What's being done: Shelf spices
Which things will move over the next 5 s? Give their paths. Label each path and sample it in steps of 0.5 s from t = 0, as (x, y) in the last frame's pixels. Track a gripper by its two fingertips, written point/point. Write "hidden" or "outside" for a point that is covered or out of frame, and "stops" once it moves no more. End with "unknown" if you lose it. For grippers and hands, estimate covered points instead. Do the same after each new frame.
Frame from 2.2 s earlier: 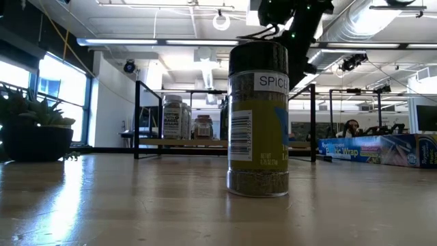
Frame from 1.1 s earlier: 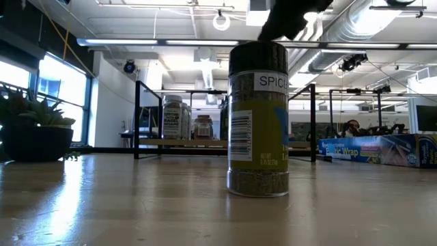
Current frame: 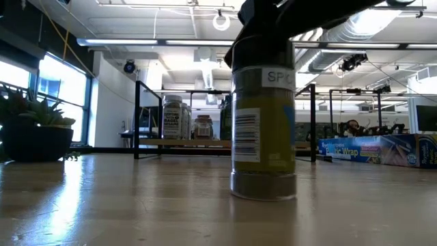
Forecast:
spice jar with yellow-green label: (263, 118) (265, 117) (269, 86) (270, 76) (269, 93) (268, 110) (268, 117) (269, 118) stops
robot's right gripper: (280, 22)/(230, 57) (275, 44)/(241, 64) (268, 7)/(255, 22) (263, 84)/(269, 85) (258, 96)/(267, 97) (258, 96)/(268, 97) (259, 96)/(270, 96) (250, 69)/(259, 70) (270, 96)/(271, 96) (271, 119)/(273, 117) (272, 118)/(274, 117)

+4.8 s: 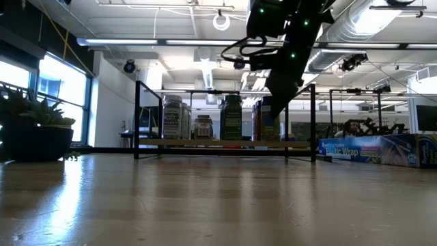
robot's left gripper: outside outside outside (129, 5)/outside outside (109, 32)/(102, 15) (108, 53)/(98, 39) (117, 59)/(107, 44) (119, 65)/(113, 54) stops
robot's right gripper: (272, 118)/(273, 116) (272, 118)/(274, 116) (303, 84)/(302, 84) outside (382, 22)/(376, 30) (389, 25)/(380, 34) (365, 20)/(358, 28) (359, 33)/(352, 40) (344, 50)/(340, 55) (347, 54)/(343, 60) (349, 54)/(344, 60)

